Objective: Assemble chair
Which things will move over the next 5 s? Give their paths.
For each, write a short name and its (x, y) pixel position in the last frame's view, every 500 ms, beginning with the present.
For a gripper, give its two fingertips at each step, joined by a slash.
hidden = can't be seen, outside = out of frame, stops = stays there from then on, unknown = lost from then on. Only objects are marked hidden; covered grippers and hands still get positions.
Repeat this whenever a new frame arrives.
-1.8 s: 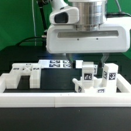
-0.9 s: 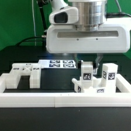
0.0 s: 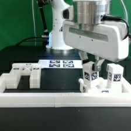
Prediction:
white chair leg: (91, 75) (94, 76) (96, 76) (96, 77) (96, 77) (96, 77) (96, 77) (96, 77) (96, 77) (97, 77) (98, 77)
white chair seat: (101, 87) (106, 88) (109, 88) (109, 88) (109, 88) (109, 88) (109, 88) (109, 88) (109, 88) (109, 89) (110, 89)
white chair leg: (115, 77) (120, 79) (123, 80) (123, 80) (123, 80) (123, 80) (123, 80) (123, 80) (123, 80) (124, 80) (124, 80)
gripper: (88, 67)/(95, 70) (92, 67)/(96, 70) (96, 67)/(97, 71) (97, 67)/(98, 71) (92, 65)/(104, 72) (88, 66)/(108, 71) (84, 68)/(108, 70) (88, 69)/(103, 69) (90, 69)/(101, 70) (91, 68)/(99, 71) (94, 68)/(98, 72)

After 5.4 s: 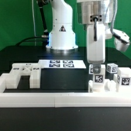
gripper: (97, 68)/(97, 72) (96, 67)/(102, 73) (93, 67)/(110, 73) (89, 68)/(113, 71) (90, 69)/(110, 70) (94, 70)/(105, 70) (95, 69)/(104, 71) (98, 69)/(103, 72) (99, 69)/(101, 73) (94, 68)/(109, 74) (91, 69)/(113, 73)

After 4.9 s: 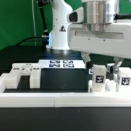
gripper: (91, 69)/(112, 73) (88, 70)/(113, 72) (85, 72)/(111, 72) (92, 72)/(103, 72) (93, 72)/(103, 73) (93, 71)/(101, 74) (96, 71)/(100, 75) (96, 71)/(100, 75) (91, 69)/(108, 75) (88, 71)/(111, 74) (86, 72)/(111, 73)

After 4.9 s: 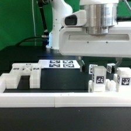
white chair leg: (99, 79) (99, 79) (96, 79) (97, 79) (98, 80) (99, 80) (99, 80) (99, 80) (99, 80) (99, 80) (97, 80)
gripper: (86, 72)/(111, 73) (86, 73)/(108, 73) (91, 72)/(103, 73) (94, 71)/(102, 74) (98, 72)/(101, 75) (100, 72)/(100, 76) (97, 70)/(106, 77) (91, 71)/(111, 76) (88, 72)/(112, 74) (85, 73)/(110, 74) (92, 73)/(103, 74)

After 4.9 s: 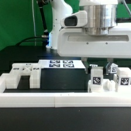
white chair leg: (97, 80) (97, 80) (98, 80) (99, 80) (100, 80) (100, 80) (100, 80) (100, 80) (100, 80) (98, 80) (98, 80)
gripper: (92, 73)/(103, 74) (93, 73)/(103, 75) (94, 73)/(101, 76) (97, 73)/(101, 76) (96, 71)/(101, 77) (92, 71)/(110, 77) (89, 72)/(112, 76) (86, 73)/(111, 74) (90, 73)/(106, 74) (92, 73)/(104, 74) (95, 72)/(103, 75)

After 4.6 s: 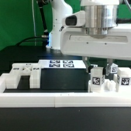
gripper: (93, 73)/(104, 74) (95, 72)/(103, 75) (98, 72)/(102, 76) (99, 72)/(100, 76) (96, 71)/(101, 77) (89, 71)/(107, 77) (88, 72)/(111, 75) (86, 73)/(111, 74) (84, 70)/(108, 70) (84, 70)/(108, 71) (80, 74)/(104, 74)

